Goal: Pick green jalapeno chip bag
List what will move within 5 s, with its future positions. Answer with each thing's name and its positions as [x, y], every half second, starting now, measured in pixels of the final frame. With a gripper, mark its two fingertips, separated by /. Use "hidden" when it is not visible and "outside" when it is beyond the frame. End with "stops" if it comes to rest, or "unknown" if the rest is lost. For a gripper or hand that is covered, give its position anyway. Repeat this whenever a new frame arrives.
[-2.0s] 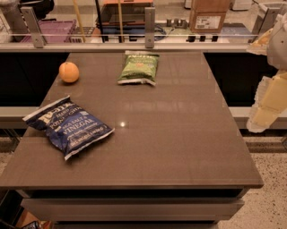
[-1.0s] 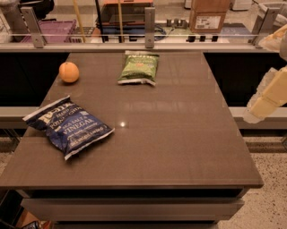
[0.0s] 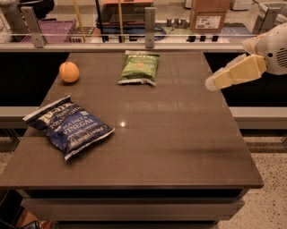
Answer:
robot gripper with yellow fingers: [209, 85]/[243, 43] [191, 79]/[231, 43] [174, 79]/[216, 45] [161, 80]/[202, 47] [157, 78]/[197, 48] [153, 77]/[191, 49] [143, 75]/[182, 51] [134, 77]/[172, 52] [130, 83]/[167, 57] [130, 85]/[164, 59] [131, 84]/[163, 59]

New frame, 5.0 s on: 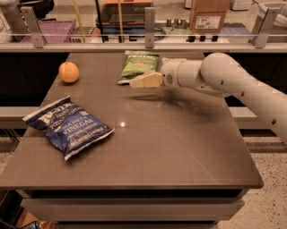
robot gripper with yellow fingers: [131, 84]/[163, 59] [130, 81]/[160, 56] [129, 79]/[155, 57] [129, 79]/[150, 60] [129, 78]/[145, 64] [131, 74]/[138, 67] [133, 73]/[136, 68] stops

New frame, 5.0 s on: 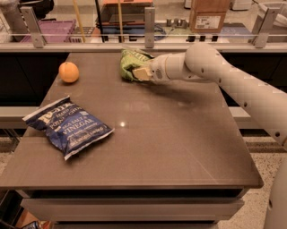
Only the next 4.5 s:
green jalapeno chip bag: [136, 65] [136, 65] [136, 65] [136, 65] [135, 63] [134, 59] [135, 53] [135, 45] [136, 36] [137, 30]
robot gripper with yellow fingers: [133, 72]/[136, 68] [133, 72]/[136, 68] [133, 72]/[136, 68] [133, 71]/[136, 67] [134, 66]/[137, 62] [134, 61]/[137, 57] [135, 55]/[139, 51] [136, 47]/[139, 42] [137, 38]/[140, 34] [138, 33]/[141, 29]

